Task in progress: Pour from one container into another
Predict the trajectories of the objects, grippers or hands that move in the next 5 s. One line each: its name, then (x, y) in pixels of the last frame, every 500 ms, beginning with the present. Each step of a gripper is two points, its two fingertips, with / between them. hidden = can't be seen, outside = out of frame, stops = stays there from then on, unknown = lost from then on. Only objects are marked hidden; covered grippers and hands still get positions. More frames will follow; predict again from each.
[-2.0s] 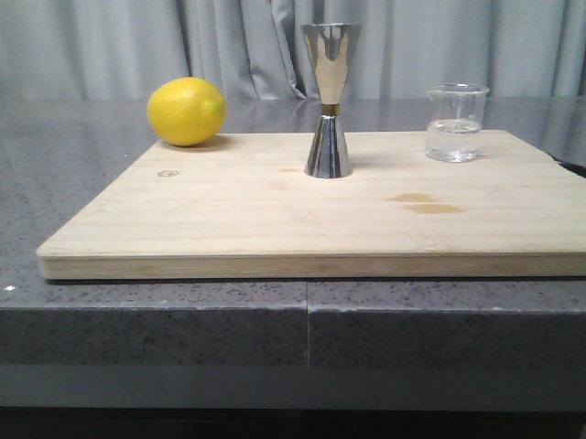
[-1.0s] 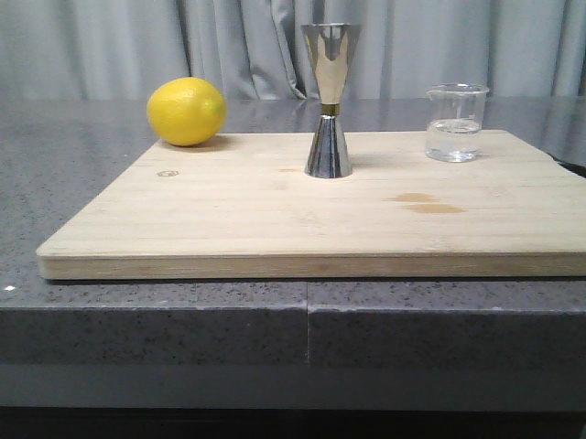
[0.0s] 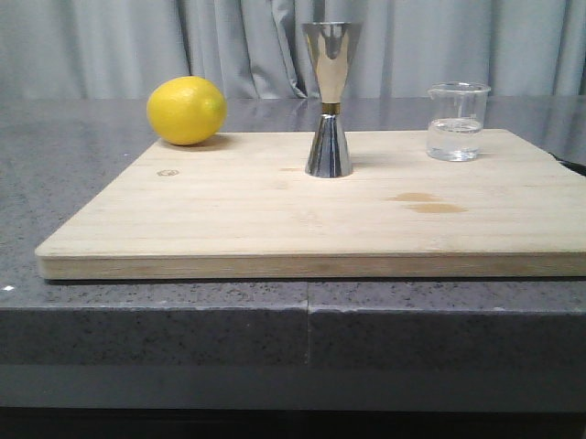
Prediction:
steel double-cone jigger: (330, 101) (330, 101) (330, 101) (330, 101) (330, 101) (330, 101) (330, 101) (330, 101) (330, 101) (331, 100) (345, 96)
robot's left gripper: outside outside outside (150, 8)/outside (280, 68)/(341, 64) (300, 84)/(356, 80) (323, 101)/(376, 98) (341, 114)/(392, 113) (340, 113)/(377, 113) (348, 112)/(369, 112) (356, 111)/(368, 111)
robot's right gripper: outside outside outside outside outside (533, 74)/outside (510, 118)/(563, 113) (506, 109)/(560, 104) (506, 104)/(559, 100) (506, 103)/(559, 99) (502, 110)/(554, 105)

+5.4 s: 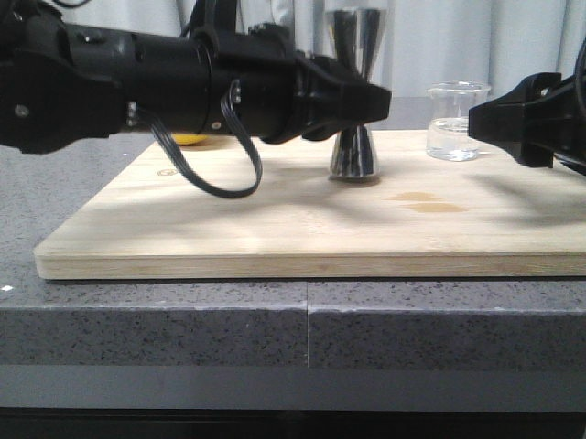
steel double-cone jigger: (355, 93) (365, 71) (374, 48) (377, 44) (377, 44) (377, 44) (378, 48) (383, 53) (398, 48) (405, 52) (412, 55)
small glass beaker: (455, 123) (455, 123) (455, 123) (455, 123) (452, 122) (457, 114) (477, 55) hidden hidden hidden hidden
robot's left gripper: (372, 104)/(385, 104) (390, 59)/(403, 58) (398, 52)/(411, 51) (400, 52)/(413, 52) (401, 53)/(413, 53) (401, 53)/(413, 53) (403, 57)/(416, 57) (409, 70)/(421, 71) (427, 61)/(440, 61) (442, 73)/(454, 73) (446, 69)/(458, 69)
robot's right gripper: (478, 121)/(528, 117) (453, 118)/(501, 113) (435, 119)/(480, 113) (421, 124)/(464, 119) (424, 128)/(459, 123) (429, 121)/(464, 116) (462, 38)/(502, 31) outside outside outside outside

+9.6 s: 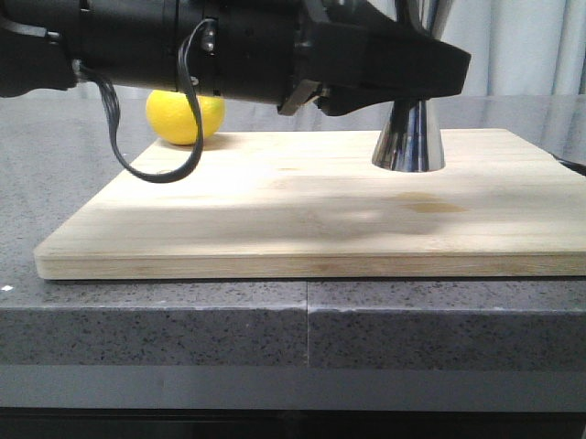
steel double-cone jigger: (415, 59) (415, 59) (414, 59) (414, 59) (414, 59) (408, 58) (381, 53) (360, 57) (350, 60) stops
small glass beaker: hidden hidden hidden hidden hidden hidden (495, 1) (477, 30) (453, 84) (438, 112) (435, 113)
robot's left gripper: (446, 71)/(458, 72) (446, 71)/(458, 72) (446, 71)/(458, 72) (446, 71)/(458, 72) (446, 71)/(458, 72) (446, 71)/(458, 72) (410, 65)/(420, 65) (383, 68)/(392, 68) (377, 70)/(385, 71) stops
robot's right gripper: outside outside outside outside outside outside (470, 13)/outside (458, 30)/(488, 22) (430, 96)/(456, 89) (411, 123)/(435, 116) (409, 123)/(432, 116)

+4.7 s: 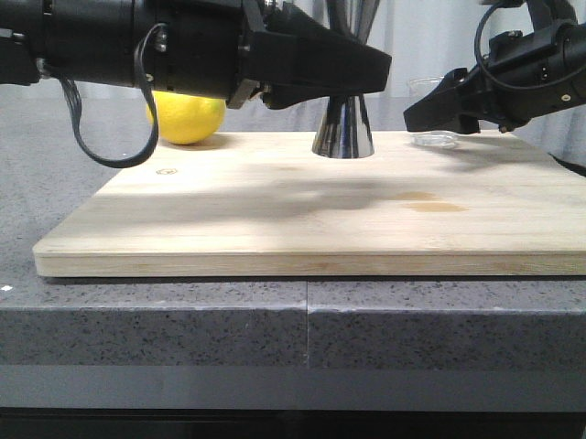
steel double-cone jigger: (348, 61) (348, 61) (347, 61) (338, 62) (327, 62) (303, 58) (280, 71) (284, 100) stops
robot's left gripper: (374, 72)/(383, 72) (373, 72)/(382, 73) (373, 73)/(382, 73) (373, 73)/(381, 74) (372, 74)/(381, 75) (307, 56)/(315, 56) (304, 86)/(311, 86) (305, 110)/(312, 112) (306, 114)/(313, 115) (308, 112)/(315, 113) (304, 116)/(321, 119)
robot's right gripper: (409, 123)/(432, 116) (410, 127)/(433, 120) (409, 135)/(435, 127) (408, 132)/(445, 124) (418, 59)/(462, 51) outside outside outside stops

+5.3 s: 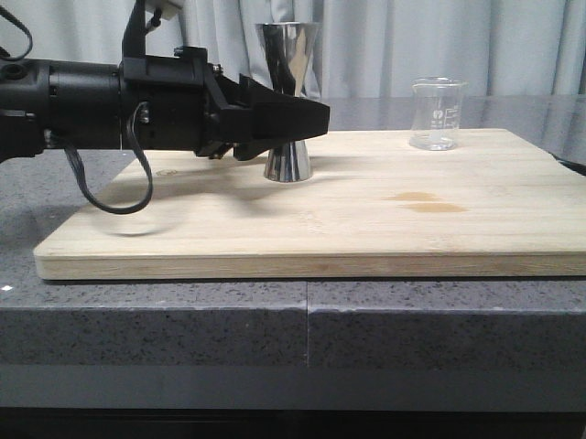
robot's left gripper: (301, 115)/(324, 120) (301, 117)/(326, 123) (276, 110)/(298, 117) (275, 114)/(294, 117) (251, 60)/(265, 55) outside outside stops

